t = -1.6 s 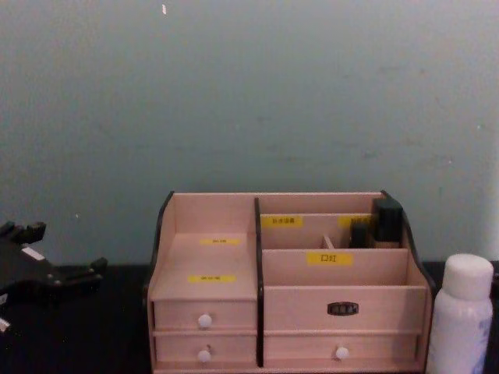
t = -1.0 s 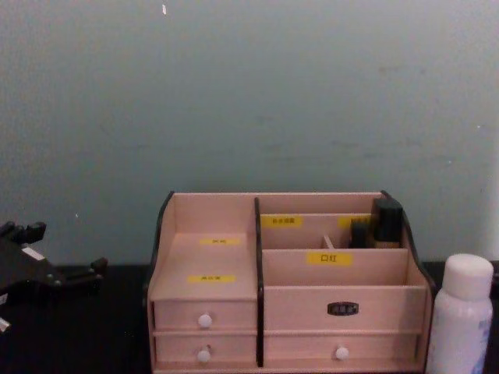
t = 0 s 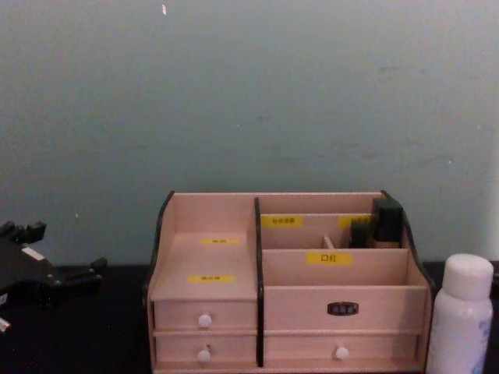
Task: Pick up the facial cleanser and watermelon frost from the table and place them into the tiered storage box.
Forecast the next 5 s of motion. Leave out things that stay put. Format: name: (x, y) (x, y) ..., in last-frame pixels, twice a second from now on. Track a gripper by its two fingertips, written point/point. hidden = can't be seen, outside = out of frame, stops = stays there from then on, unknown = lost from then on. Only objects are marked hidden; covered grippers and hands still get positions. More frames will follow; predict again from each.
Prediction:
robot's right gripper: (486, 269)/outside (494, 275)/outside outside outside (494, 361)/outside (468, 348)/outside (449, 336)/(495, 304) (440, 333)/(486, 301) (441, 332)/(486, 302) (449, 325)/(477, 306) (449, 325)/(477, 306)

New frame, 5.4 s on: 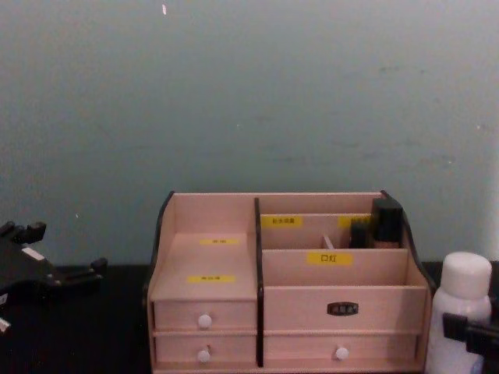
white spray bottle: (458, 340) (465, 303) (457, 221) (396, 167) (356, 162) (328, 168) (322, 174) (317, 178) (313, 188) (310, 204) (310, 220)
robot's right gripper: (452, 322)/(479, 304) (462, 280)/(489, 263) (451, 194)/(477, 181) (388, 141)/(416, 132) (331, 138)/(359, 130) (320, 152)/(348, 146) (314, 157)/(341, 150) (308, 161)/(335, 155) (303, 171)/(330, 164) (300, 188)/(327, 181) (300, 206)/(327, 198)

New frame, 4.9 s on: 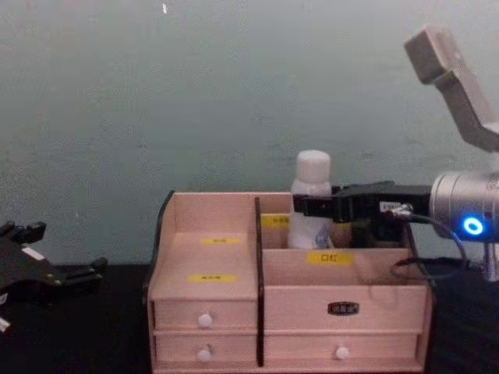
white spray bottle: (310, 218) (307, 230) (305, 230) (302, 229) stops
robot's right gripper: (300, 204)/(327, 195) (299, 215)/(326, 206) (300, 217)/(327, 208) (294, 222)/(334, 208) (292, 221)/(337, 206) (306, 204)/(351, 187) (370, 260)/(405, 229) (418, 357)/(444, 305) outside/(452, 352) outside/(448, 357) outside/(439, 363)

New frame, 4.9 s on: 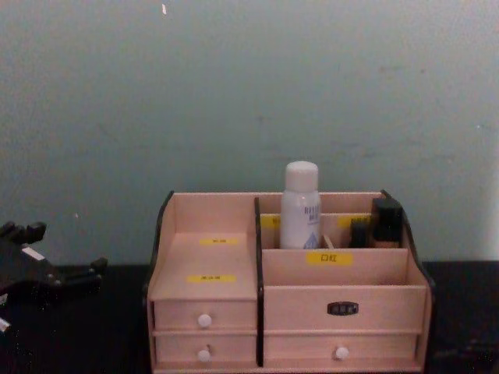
clear jar with blue lid: hidden hidden hidden hidden hidden hidden hidden hidden hidden (377, 326) (306, 265)
robot's right gripper: outside/(441, 362) outside/(436, 371) outside outside outside outside outside outside outside/(423, 351) (355, 312)/(376, 278) (284, 248)/(310, 222)

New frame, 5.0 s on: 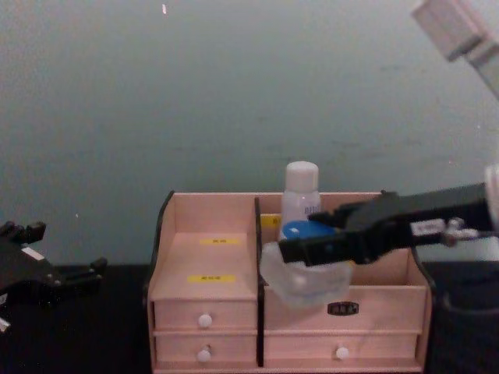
clear jar with blue lid: (306, 265) (260, 228) (233, 225) (212, 224) (213, 231) (214, 239) stops
robot's right gripper: (284, 248)/(310, 222) (236, 211)/(266, 192) (205, 206)/(236, 190) (189, 211)/(221, 196) (192, 221)/(224, 206) (192, 224)/(224, 209) (186, 227)/(231, 206) (191, 207)/(236, 189) (238, 146)/(285, 134) (348, 133)/(401, 122) (421, 169)/(486, 158)

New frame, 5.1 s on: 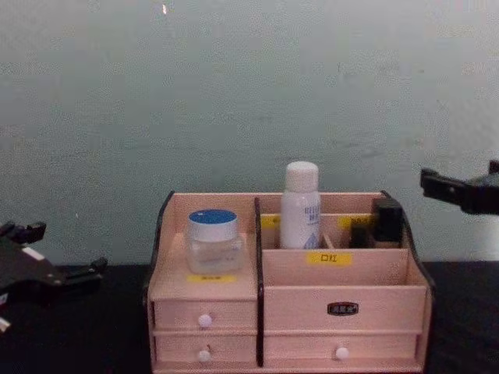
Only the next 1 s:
robot's right gripper: (430, 178)/(497, 168) (452, 228)/outside (444, 262)/outside

